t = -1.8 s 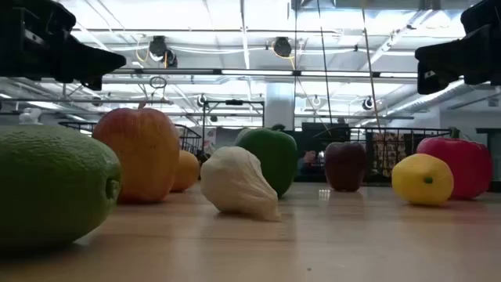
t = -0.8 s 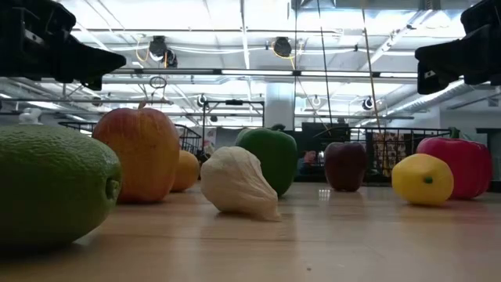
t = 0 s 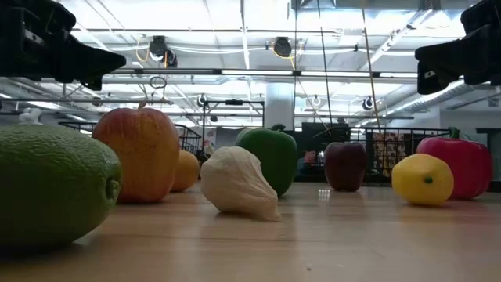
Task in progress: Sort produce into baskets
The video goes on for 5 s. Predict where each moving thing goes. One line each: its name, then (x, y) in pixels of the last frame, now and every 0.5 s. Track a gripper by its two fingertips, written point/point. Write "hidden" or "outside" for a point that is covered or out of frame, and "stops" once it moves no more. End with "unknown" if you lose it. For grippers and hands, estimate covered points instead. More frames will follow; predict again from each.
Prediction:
robot's right gripper: (416, 54)/(416, 54) (416, 54)/(416, 54) (416, 54)/(416, 54) (416, 54)/(416, 54) (416, 54)/(416, 54) (416, 54)/(416, 54) (416, 54)/(416, 54) (416, 54)/(416, 54) (416, 30)/(416, 30) outside outside

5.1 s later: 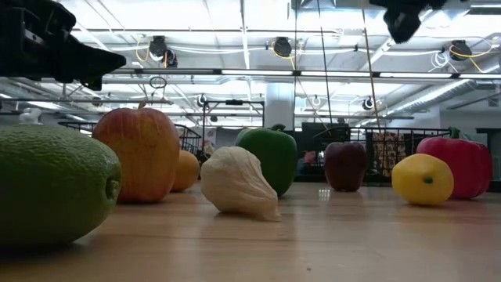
robot's left gripper: (124, 63)/(122, 62) (127, 42)/(126, 40) (151, 9)/(151, 7) outside (215, 8)/(215, 5) (216, 17)/(216, 15) (214, 23)/(214, 20) (214, 23)/(214, 21) stops
robot's right gripper: (369, 2)/(369, 2) (370, 45)/(370, 45) (373, 58)/(373, 58) (375, 63)/(375, 63) (377, 69)/(377, 69) (392, 91)/(391, 93) (424, 86)/(420, 97) (464, 105)/(454, 114) (466, 113)/(457, 119) (466, 130)/(453, 129) (469, 138)/(461, 139)

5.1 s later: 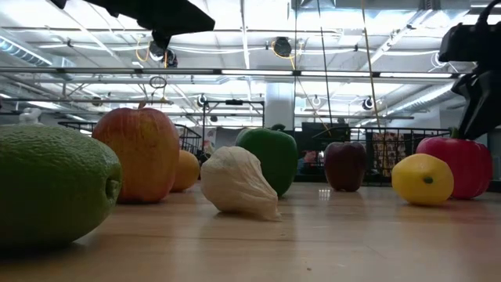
red bell pepper: (455, 167) (452, 167) (450, 167) (443, 165) (416, 112) (385, 53) (356, 15) (350, 2) (368, 15) (375, 38) (369, 82)
robot's left gripper: (214, 25)/(214, 23) (215, 28)/(215, 26) (215, 28)/(215, 26) (215, 28)/(215, 26) (211, 31)/(211, 29) (210, 23)/(210, 20) (209, 27)/(208, 25) (213, 26)/(213, 24) (223, 24)/(223, 23) (221, 45)/(222, 44) (221, 46)/(222, 45)
robot's right gripper: (468, 138)/(461, 138) (456, 134)/(451, 135) (446, 133)/(444, 133) (442, 132)/(442, 132) (424, 80)/(424, 81) (393, 18)/(393, 18) outside outside outside (376, 24)/(376, 23) (364, 74)/(364, 74)

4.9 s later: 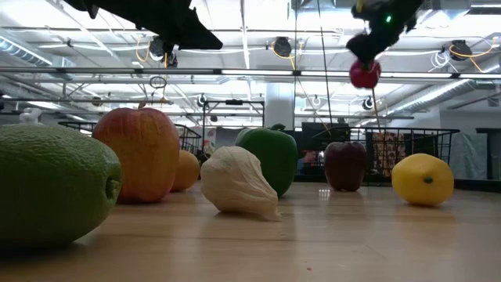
red bell pepper: (365, 74) (387, 116) (389, 135) (395, 150) (401, 158) (388, 165) (379, 169) stops
robot's left gripper: (221, 46)/(222, 45) (220, 49)/(221, 49) (220, 50)/(221, 49) (223, 42)/(224, 41) (223, 42)/(224, 41) (224, 40)/(224, 39) (223, 41)/(224, 40) (223, 39)/(224, 38) (224, 44)/(224, 43) (215, 83)/(216, 81) (177, 112)/(178, 108)
robot's right gripper: (363, 63)/(363, 63) (381, 103)/(382, 103) (388, 124)/(389, 123) (393, 137)/(393, 137) (403, 143)/(403, 143) (393, 140)/(405, 139) (358, 119)/(370, 119) (346, 65)/(349, 74) (332, 88)/(331, 90) (326, 92)/(325, 92) (326, 93)/(324, 93)

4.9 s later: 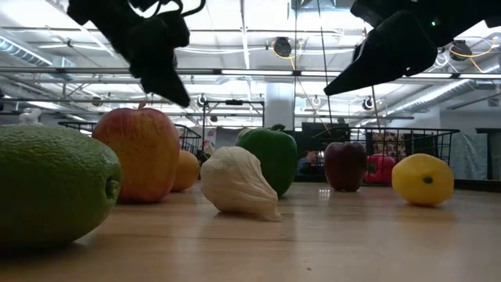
robot's left gripper: (186, 107)/(187, 102) (136, 124)/(135, 120) (131, 127)/(129, 128) (167, 136)/(168, 144) (173, 143)/(175, 153) (173, 143)/(176, 151) (165, 155)/(166, 158) (162, 154)/(162, 155) (164, 138)/(164, 138) (173, 105)/(173, 105) (190, 67)/(190, 67)
robot's right gripper: (326, 93)/(324, 93) (325, 92)/(325, 93) (324, 91)/(324, 92) (319, 82)/(319, 84) stops

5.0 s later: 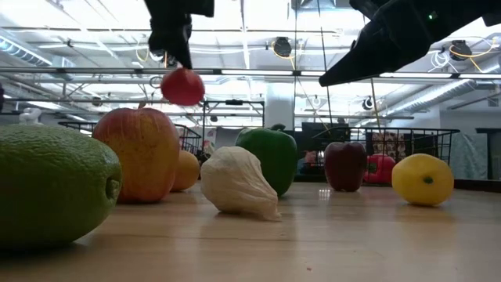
round bright red fruit: (182, 87) (179, 102) (176, 118) (174, 135) (175, 151) hidden hidden hidden hidden hidden hidden
robot's left gripper: (190, 67)/(190, 67) (186, 74)/(186, 74) (175, 102)/(175, 102) (175, 122)/(175, 122) (179, 144)/(179, 144) (180, 145)/(180, 146) (176, 132)/(176, 137) (181, 64)/(186, 61) (199, 46)/(199, 39) (141, 106)/(143, 106) (127, 124)/(130, 128)

